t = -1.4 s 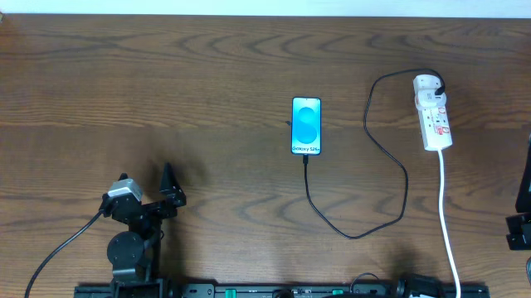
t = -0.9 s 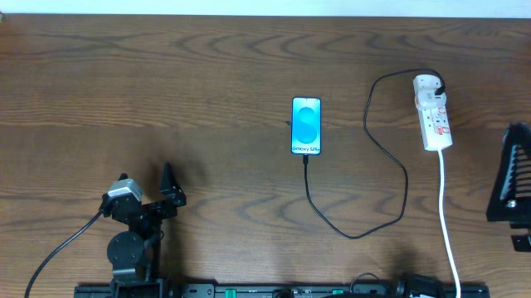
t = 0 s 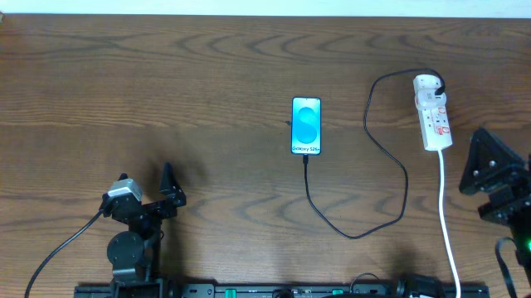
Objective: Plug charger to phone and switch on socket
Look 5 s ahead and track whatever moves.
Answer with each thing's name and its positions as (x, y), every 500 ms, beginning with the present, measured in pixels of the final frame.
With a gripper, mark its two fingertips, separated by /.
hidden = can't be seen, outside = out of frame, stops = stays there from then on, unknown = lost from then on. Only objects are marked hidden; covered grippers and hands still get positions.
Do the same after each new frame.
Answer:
robot's right gripper: (478, 131)/outside (439, 151)/(486, 161) (408, 160)/(445, 170) (400, 164)/(440, 173) (392, 167)/(438, 170) stops

